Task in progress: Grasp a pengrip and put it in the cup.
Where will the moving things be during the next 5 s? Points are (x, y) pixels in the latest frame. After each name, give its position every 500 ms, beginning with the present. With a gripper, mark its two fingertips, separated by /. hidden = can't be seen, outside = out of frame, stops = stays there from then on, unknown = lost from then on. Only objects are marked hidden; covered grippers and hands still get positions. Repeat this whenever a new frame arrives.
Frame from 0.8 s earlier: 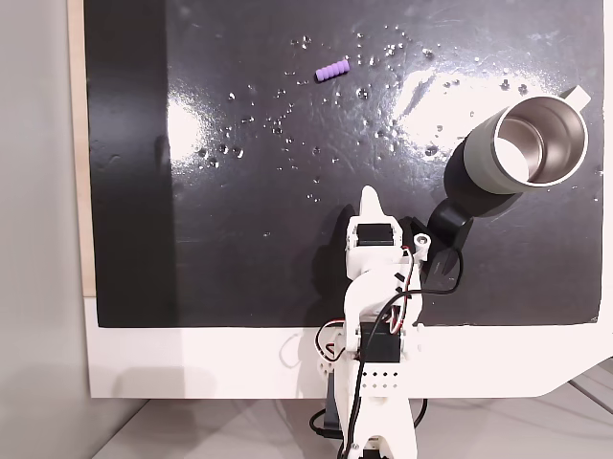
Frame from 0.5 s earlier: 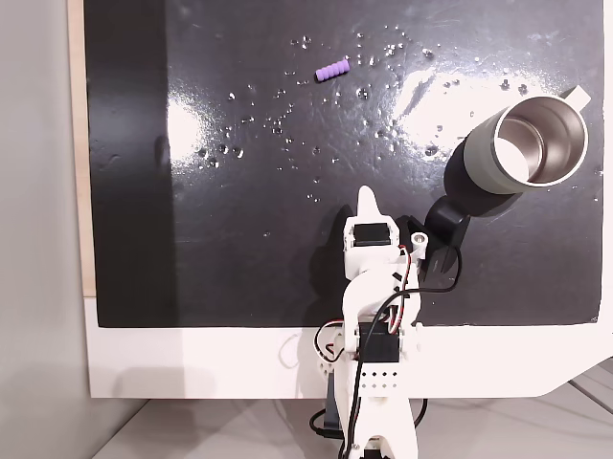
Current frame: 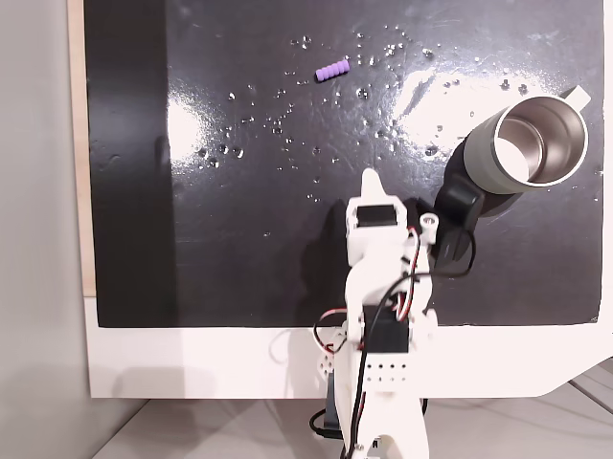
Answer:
purple pen grip: (332, 71) (332, 71) (332, 71) (332, 71) (332, 71) hidden hidden hidden hidden (512, 148) (533, 140)
gripper: (372, 174)/(372, 174) (414, 76)/(414, 76) (412, 79)/(412, 78) (400, 71)/(400, 71) (349, 64)/(347, 27) (340, 80)/(334, 45) (338, 85)/(338, 84) (334, 91)/(334, 90) (408, 127)/(408, 126) (523, 149)/(523, 148) (544, 145)/(544, 144)

